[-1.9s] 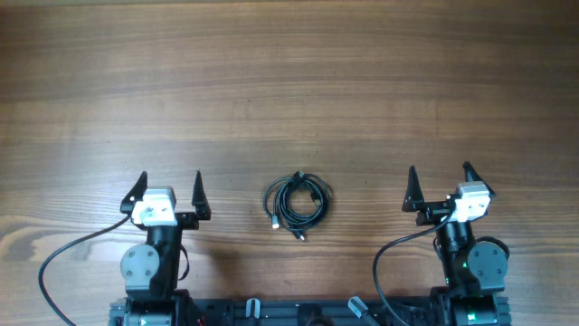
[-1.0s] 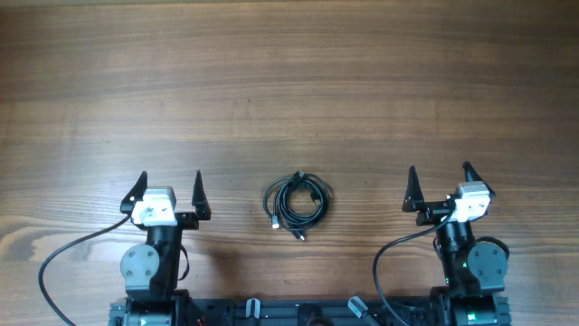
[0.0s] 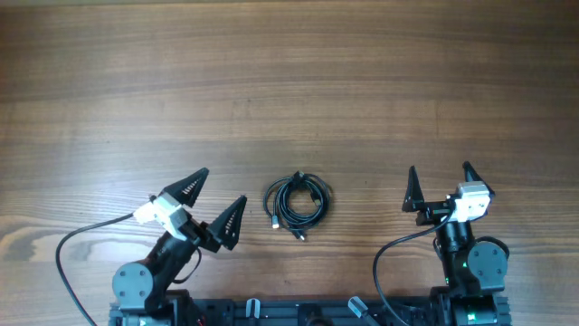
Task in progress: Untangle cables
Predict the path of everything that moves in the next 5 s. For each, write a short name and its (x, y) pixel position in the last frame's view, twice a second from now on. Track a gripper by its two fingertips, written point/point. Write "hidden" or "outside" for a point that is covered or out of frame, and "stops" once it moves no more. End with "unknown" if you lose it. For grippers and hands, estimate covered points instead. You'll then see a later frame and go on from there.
robot's left gripper: (206, 170)/(241, 196) (174, 132)/(217, 150) (217, 175)/(259, 159) (231, 182)/(277, 172) (244, 190)/(289, 183) (246, 191)/(289, 180) (245, 182)/(288, 172) stops
robot's right gripper: (412, 168)/(462, 163) (411, 168)/(462, 163) (411, 168)/(462, 163) (411, 168)/(462, 163) (411, 168)/(462, 163) (411, 168)/(462, 163) (411, 168)/(462, 163) (411, 168)/(462, 163) (395, 174)/(435, 164) (377, 220)/(409, 183) (369, 211)/(388, 179)

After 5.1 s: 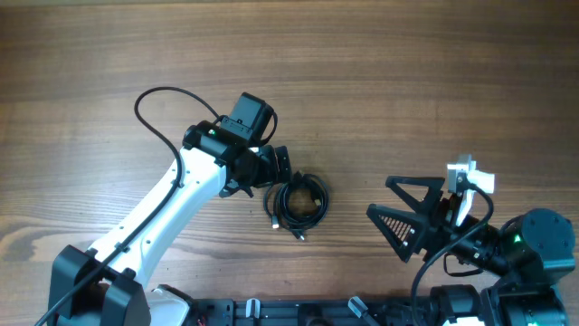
thin black cable: (299, 200) (299, 200) (299, 200) (299, 200) (299, 200) (299, 200) (299, 199) (304, 196) (316, 179) (326, 157) (320, 145)
black cable with gold plug: (300, 201) (300, 201) (300, 201) (300, 201) (300, 201) (300, 201) (301, 200) (305, 197) (306, 183) (312, 174) (307, 172)
coiled black cable with silver plugs: (298, 205) (298, 205) (298, 205) (298, 205) (298, 205) (298, 205) (298, 204) (301, 202) (303, 193) (305, 183) (304, 183)
robot's left gripper: (243, 184)/(287, 174) (243, 184)/(287, 174) (244, 184)/(287, 173) (213, 197)/(254, 177) (238, 197)/(282, 187) (263, 201)/(285, 198) (277, 205)/(288, 204) (287, 200)/(287, 200) (295, 185)/(295, 185) (312, 165)/(312, 165) (298, 150)/(298, 150)
robot's right gripper: (370, 209)/(387, 181) (366, 193)/(380, 186) (348, 183)/(381, 189) (327, 181)/(359, 185) (336, 172)/(373, 179) (336, 170)/(373, 179) (336, 170)/(373, 180) (336, 170)/(373, 180) (336, 170)/(373, 180) (338, 172)/(375, 182) (329, 167)/(353, 173)

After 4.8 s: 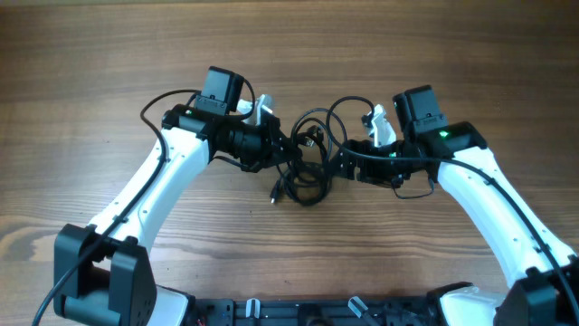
thin black cable: (317, 143) (326, 149) (323, 152) (321, 121) (320, 111) (318, 135) (306, 149) (298, 105) (273, 94) stops
black cable with gold plug: (306, 171) (309, 173) (293, 209) stops
robot's left gripper: (301, 155)/(301, 155) (310, 159)/(310, 159) (292, 157)/(292, 157) (270, 146)/(288, 127) (240, 145)/(264, 119) (273, 128)/(296, 128) (299, 127)/(312, 132) (270, 87)/(270, 87) (231, 79)/(231, 79) (225, 84)/(225, 84) (225, 86)/(225, 86)
robot's right gripper: (327, 170)/(357, 177) (339, 165)/(343, 166) (346, 151)/(347, 151) (320, 103)/(321, 103) (330, 97)/(330, 97) (327, 114)/(327, 114) (313, 126)/(313, 126) (321, 96)/(321, 96) (349, 91)/(365, 99) (306, 122)/(326, 121) (300, 107)/(323, 97)

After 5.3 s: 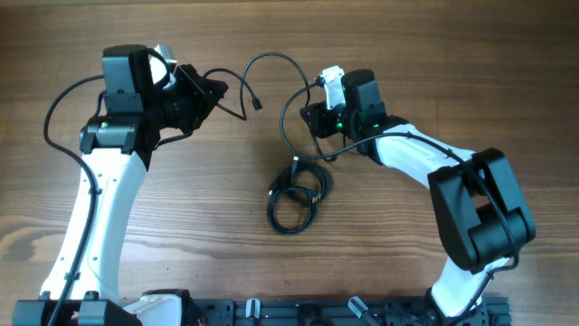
thin black cable: (271, 96) (279, 98) (289, 101) (297, 92) (298, 58) (434, 56) (489, 51) (537, 45) (525, 48) (534, 49) (540, 49)
robot's left gripper: (225, 86)/(225, 86) (225, 86)/(225, 86) (204, 103)/(204, 103) (177, 119)/(177, 119) (181, 108)/(192, 90) (215, 79)/(236, 51) (216, 105)/(237, 73) (216, 113)/(238, 80) (217, 116)/(238, 83) (216, 118)/(238, 85) (204, 131)/(228, 96)
robot's right gripper: (302, 113)/(317, 107) (303, 110)/(303, 110) (370, 94)/(370, 94) (382, 108)/(382, 108) (371, 70)/(372, 70) (476, 30)/(477, 31) (439, 53)/(440, 53) (534, 17)/(535, 17) (479, 57)/(497, 74) (526, 37)/(553, 70) (457, 63)/(484, 94)

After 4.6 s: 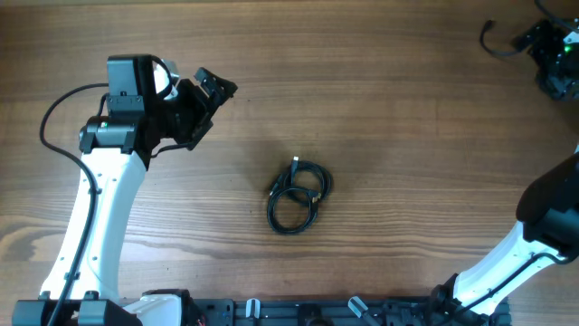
black cable with gold plug: (293, 210) (293, 210) (293, 210) (293, 210) (293, 210) (293, 210) (293, 210) (289, 209) (289, 143) (289, 126) (309, 126)
robot's left gripper: (212, 121)/(234, 87) (196, 142)/(222, 107) (206, 183)/(245, 161) (232, 199)/(276, 187) (241, 225)/(282, 218) (253, 217)/(272, 211) (259, 221)/(278, 216) (268, 219)/(268, 219) (268, 159)/(268, 159) (261, 139)/(262, 139) (272, 143)/(272, 143)
robot's right gripper: (510, 42)/(536, 75) (416, 72)/(444, 99) (323, 98)/(361, 110) (300, 103)/(340, 118) (338, 90)/(376, 109) (338, 91)/(376, 108) (338, 93)/(377, 109) (339, 94)/(379, 110) (331, 108)/(369, 118) (291, 122)/(326, 122) (335, 109)/(380, 118)

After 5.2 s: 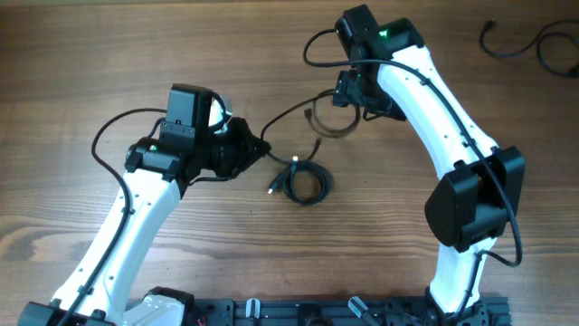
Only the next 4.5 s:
black cable with gold plug: (313, 124) (287, 134) (315, 110) (341, 123) (329, 116) (327, 119) (328, 120) (344, 105) (336, 104) (320, 107)
robot's left gripper: (268, 147)/(268, 147) (281, 115)/(281, 115) (301, 89)/(301, 89) (307, 105)/(307, 105) (299, 99)/(299, 99) (300, 99)/(300, 99) (301, 101)/(301, 100) (299, 99)/(299, 99) (259, 104)/(259, 104) (225, 122)/(225, 122)
robot's right gripper: (349, 104)/(394, 114) (325, 104)/(366, 110) (318, 103)/(358, 106) (323, 100)/(363, 107) (323, 115)/(363, 116) (329, 118)/(361, 115) (332, 123)/(352, 121) (372, 116)/(373, 116) (413, 113)/(413, 113) (402, 107)/(402, 107)

